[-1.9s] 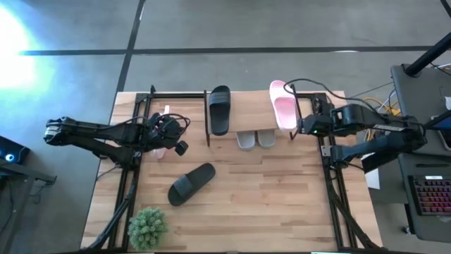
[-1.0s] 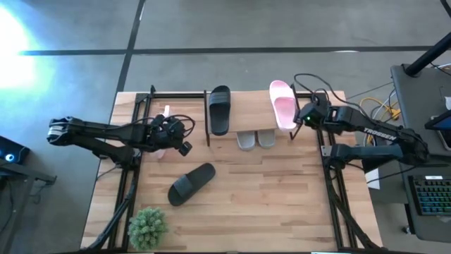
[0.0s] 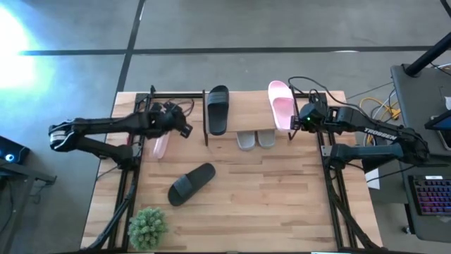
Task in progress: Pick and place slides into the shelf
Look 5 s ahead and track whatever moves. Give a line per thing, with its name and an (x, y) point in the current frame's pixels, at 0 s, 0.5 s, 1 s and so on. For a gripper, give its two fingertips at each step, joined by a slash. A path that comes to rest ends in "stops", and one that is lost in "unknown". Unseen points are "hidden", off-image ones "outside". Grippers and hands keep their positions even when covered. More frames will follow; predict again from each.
robot's left gripper: (181, 116)/(181, 116) (191, 101)/(191, 101) (201, 98)/(202, 99) (205, 102)/(205, 103) (202, 106)/(202, 106) (205, 114)/(206, 114) (208, 119)/(208, 119) (200, 121)/(200, 121) (182, 120)/(182, 120) (177, 143)/(177, 143) (177, 153)/(177, 154)
robot's right gripper: (301, 124)/(301, 124) (301, 124)/(301, 124) (302, 128)/(302, 128) (303, 129)/(303, 129) (305, 128)/(305, 128) (305, 128)/(305, 128) (305, 128)/(305, 128) (307, 128)/(307, 128) (308, 143)/(308, 143) (291, 155)/(291, 155) (281, 170)/(281, 170)

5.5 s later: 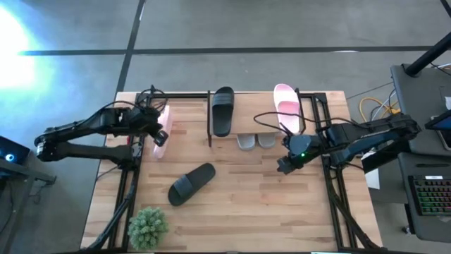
pink slide sandal: (163, 132) (163, 132) (163, 132) (163, 132) (163, 132) (163, 132) (163, 131) (177, 132) (180, 133) (183, 132) (184, 132)
robot's left gripper: (163, 126)/(163, 126) (153, 126)/(154, 126) (150, 130)/(155, 129) (150, 127)/(156, 123) (157, 132)/(161, 127) (158, 131)/(161, 125) (156, 132)/(159, 126) (158, 131)/(161, 125) (172, 125)/(175, 120) (180, 129)/(183, 123) (185, 125)/(187, 119)
robot's right gripper: (278, 170)/(278, 170) (278, 168)/(278, 168) (278, 167)/(278, 167) (278, 166)/(278, 166) (280, 165)/(280, 165) (281, 163)/(281, 163) (285, 164)/(285, 164) stops

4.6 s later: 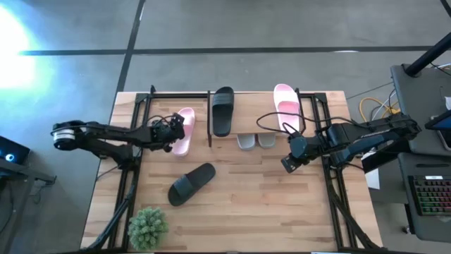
pink slide sandal: (183, 132) (184, 131) (184, 123) (183, 102) (206, 123) (226, 157) (243, 184) (253, 192) (258, 187) stops
robot's left gripper: (181, 128)/(183, 123) (184, 125)/(186, 119) (184, 119)/(185, 117) (187, 98)/(187, 98) (207, 122)/(207, 122) (227, 166)/(227, 166) (242, 190)/(242, 190) (257, 191)/(256, 191) (257, 184)/(255, 192) (246, 174)/(242, 185) (221, 165)/(218, 175)
robot's right gripper: (287, 163)/(287, 163) (287, 163)/(287, 163) (287, 163)/(287, 163) (288, 163)/(288, 163) (285, 139)/(285, 139) (282, 125)/(282, 125) (284, 124)/(284, 124) (286, 132)/(286, 132) (292, 132)/(292, 132) (295, 160)/(296, 159) (280, 190)/(282, 189)

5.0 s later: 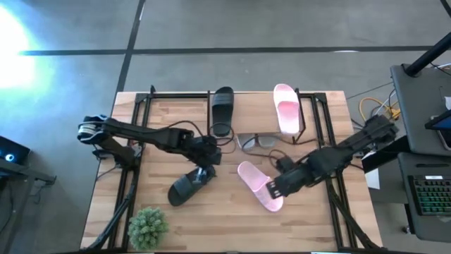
pink slide sandal: (261, 186) (261, 186) (262, 190) (272, 195) (280, 195) (280, 195) (280, 195) (281, 193) (285, 186) (284, 185) (281, 184)
robot's left gripper: (221, 165)/(218, 175) (196, 161)/(196, 171) (191, 158)/(192, 168) (192, 160)/(192, 169) (193, 159)/(193, 169) (194, 159)/(194, 169) stops
robot's right gripper: (280, 190)/(282, 189) (256, 192)/(257, 191) (253, 192)/(254, 191) (281, 198)/(281, 198) (278, 196)/(279, 196) (288, 205)/(289, 203) (287, 206)/(291, 199) (283, 200)/(287, 193) (287, 187)/(293, 181) (285, 179)/(290, 173) (290, 172)/(290, 172)

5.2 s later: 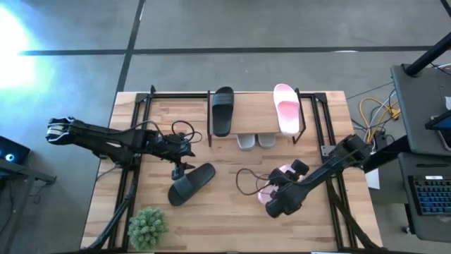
pink slide sandal: (280, 184) (262, 162) (262, 136) (262, 110) (265, 107) (269, 110) (269, 111) (269, 111) (268, 111) (270, 111) (274, 111)
robot's left gripper: (196, 156)/(196, 166) (197, 153)/(198, 164) (200, 145)/(203, 154) (201, 138)/(206, 146) (201, 135)/(206, 143) (201, 135)/(206, 143) (201, 135)/(206, 143) (202, 135)/(207, 142) (213, 115)/(216, 120) (218, 113)/(221, 117) (215, 114)/(217, 118)
robot's right gripper: (286, 174)/(286, 174) (264, 149)/(264, 149) (264, 99)/(264, 99) (261, 92)/(261, 92) (262, 95)/(262, 95) (267, 104)/(267, 104) (273, 104)/(273, 97) (282, 95)/(284, 88) (267, 101)/(267, 101) (256, 97)/(256, 97) (261, 100)/(261, 100)

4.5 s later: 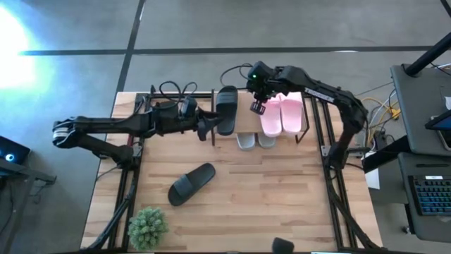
black slide sandal: (191, 184) (191, 184) (191, 184) (191, 184) (191, 184) (191, 184) (191, 184) (230, 193) stops
robot's left gripper: (218, 113)/(221, 117) (215, 114)/(217, 118) (215, 115)/(218, 119) (201, 133)/(203, 139) (181, 158)/(185, 162) (170, 170)/(175, 173) (167, 175)/(172, 180) (208, 196)/(209, 202) (189, 195)/(190, 201) (180, 181)/(181, 187) (170, 175)/(170, 180)
robot's right gripper: (256, 97)/(256, 97) (261, 100)/(261, 100) (260, 98)/(260, 98) (263, 105)/(263, 105) (259, 129)/(259, 129) (259, 147)/(259, 147) (260, 154)/(260, 154) (265, 154)/(265, 154) (262, 175)/(262, 175) (243, 187)/(243, 184) (234, 196)/(234, 189)

